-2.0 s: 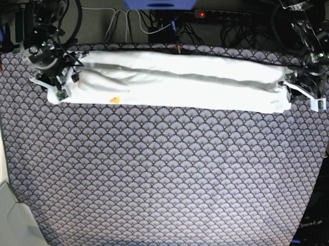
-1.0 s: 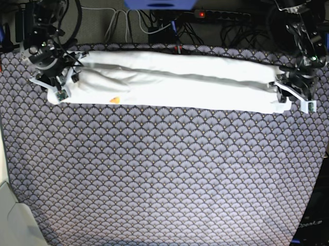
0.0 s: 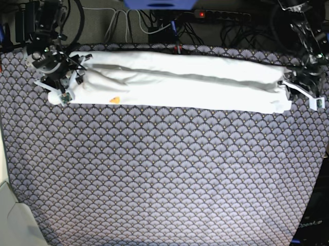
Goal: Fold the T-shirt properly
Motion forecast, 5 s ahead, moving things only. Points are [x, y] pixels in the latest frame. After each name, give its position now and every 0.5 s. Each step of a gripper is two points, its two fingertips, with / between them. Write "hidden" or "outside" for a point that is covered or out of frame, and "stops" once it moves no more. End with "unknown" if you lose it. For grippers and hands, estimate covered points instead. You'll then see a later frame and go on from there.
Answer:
white T-shirt: [171, 81] [170, 82] [170, 83] [167, 83] [156, 82] [145, 82] [138, 81] stops
robot's left gripper: [296, 97]/[287, 99] [290, 95]/[282, 97] [283, 99]/[277, 101] [276, 102]/[275, 102] [228, 120]/[226, 120] [166, 112]/[165, 111] [136, 98]/[134, 97] [144, 98]/[131, 90] [155, 111]/[138, 97] [208, 103]/[207, 102] [213, 97]/[212, 97]
robot's right gripper: [81, 81]/[67, 87] [81, 80]/[67, 87] [81, 80]/[68, 86] [79, 80]/[66, 87] [79, 81]/[66, 87] [79, 80]/[66, 86] [79, 80]/[66, 86] [79, 80]/[66, 86] [74, 80]/[61, 86] [58, 82]/[42, 86] [61, 80]/[44, 84]

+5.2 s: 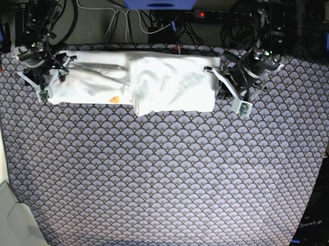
white T-shirt: [137, 81] [137, 81] [137, 82] [136, 83] [142, 83] [154, 84] [166, 86] [173, 84] stops
robot's left gripper: [216, 97]/[214, 96] [218, 97]/[216, 96] [248, 95]/[247, 95] [252, 93]/[251, 93] [253, 90]/[252, 90] [269, 90]/[267, 90] [270, 94]/[269, 94] [292, 92]/[291, 92] [291, 90]/[290, 90] [291, 88]/[290, 88] [291, 87]/[289, 86]
robot's right gripper: [63, 79]/[47, 83] [61, 77]/[45, 80] [63, 79]/[52, 80] [53, 82]/[52, 82] [72, 83]/[70, 83] [110, 91]/[109, 92] [170, 92]/[169, 93] [200, 88]/[199, 89] [208, 82]/[204, 87] [219, 104]/[209, 117] [200, 90]/[199, 91]

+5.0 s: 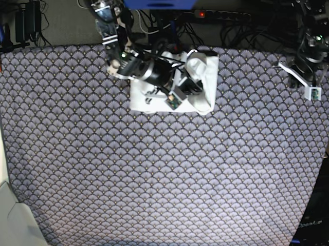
white T-shirt: [174, 83] [174, 83] [175, 83] [175, 83] [174, 83] [174, 83] [173, 84] [166, 91] [149, 107] [144, 112] [144, 113]
robot's left gripper: [291, 87]/[289, 86] [290, 82]/[289, 82] [290, 81]/[289, 81] [289, 81]/[288, 81] [272, 69]/[270, 68] [212, 54]/[212, 54] [206, 67]/[206, 66] [197, 87]/[197, 87] [175, 124]/[175, 124] [158, 141]/[158, 141] [227, 151]/[227, 151]
robot's right gripper: [200, 90]/[199, 91] [206, 98]/[205, 99] [225, 94]/[224, 95] [197, 71]/[197, 72] [202, 82]/[201, 83] [146, 95]/[145, 95] [145, 93]/[144, 93] [112, 121]/[112, 122] [105, 112]/[104, 113] [117, 79]/[116, 79] [97, 95]/[96, 96]

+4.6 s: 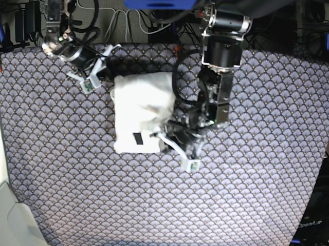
robot's left gripper: [160, 149]/[160, 149] [243, 134]/[243, 134] [282, 84]/[282, 84] [289, 80]/[289, 80] [290, 81]/[290, 81] [290, 82]/[290, 82] [290, 81]/[290, 81] [291, 78]/[291, 78] [293, 73]/[293, 73] [295, 57]/[295, 57] [273, 28]/[273, 28]
robot's right gripper: [115, 78]/[114, 79] [103, 100]/[102, 100] [141, 91]/[141, 92] [140, 85]/[139, 86] [142, 90]/[141, 90] [157, 99]/[156, 100] [161, 90]/[160, 91] [165, 128]/[164, 129] [175, 135]/[174, 135] [168, 152]/[167, 153] [94, 83]/[93, 84]

